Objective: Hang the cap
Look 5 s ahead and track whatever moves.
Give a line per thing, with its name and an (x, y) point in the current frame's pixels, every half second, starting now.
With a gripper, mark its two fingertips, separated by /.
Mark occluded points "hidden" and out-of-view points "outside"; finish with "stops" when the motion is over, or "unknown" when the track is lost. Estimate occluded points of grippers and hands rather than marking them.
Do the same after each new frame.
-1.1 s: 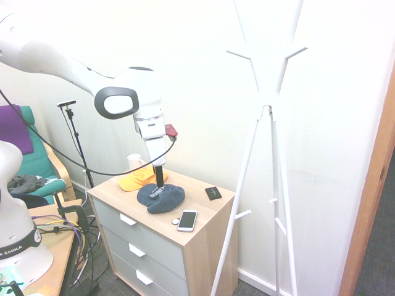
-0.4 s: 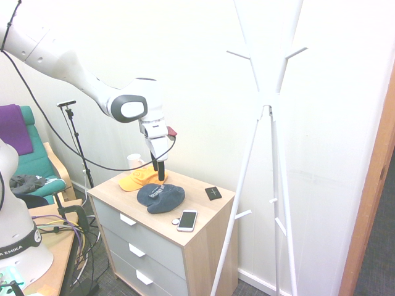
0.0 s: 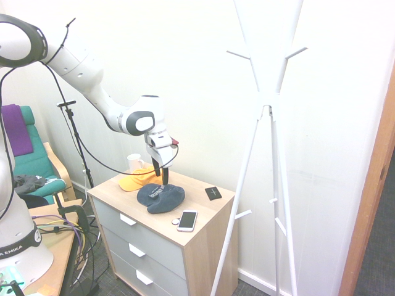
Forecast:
dark blue baseball cap: (161, 198) (161, 198) (161, 198) (161, 198) (162, 197) (169, 193) (181, 178) (194, 136) (212, 81) (226, 53) (239, 68)
gripper: (166, 182)/(159, 174) (168, 187)/(160, 180) (173, 195)/(164, 189) (175, 193)/(167, 188) (174, 192)/(169, 189) (173, 189)/(173, 189) (174, 160)/(174, 160) (184, 116)/(184, 117) (199, 45)/(199, 46) (217, 12)/(217, 13) (227, 44)/(226, 46)

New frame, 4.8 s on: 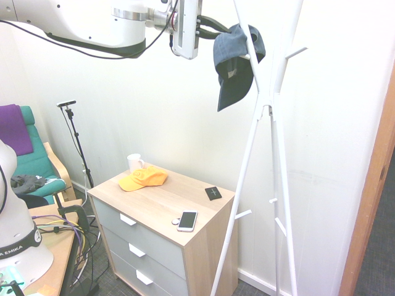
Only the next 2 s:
dark blue baseball cap: (238, 64) (241, 73) (240, 82) (233, 90) (228, 96)
gripper: (226, 33)/(225, 35) (229, 46)/(229, 48) (232, 41)/(229, 56) (213, 57)/(205, 73) (180, 82)/(167, 85)

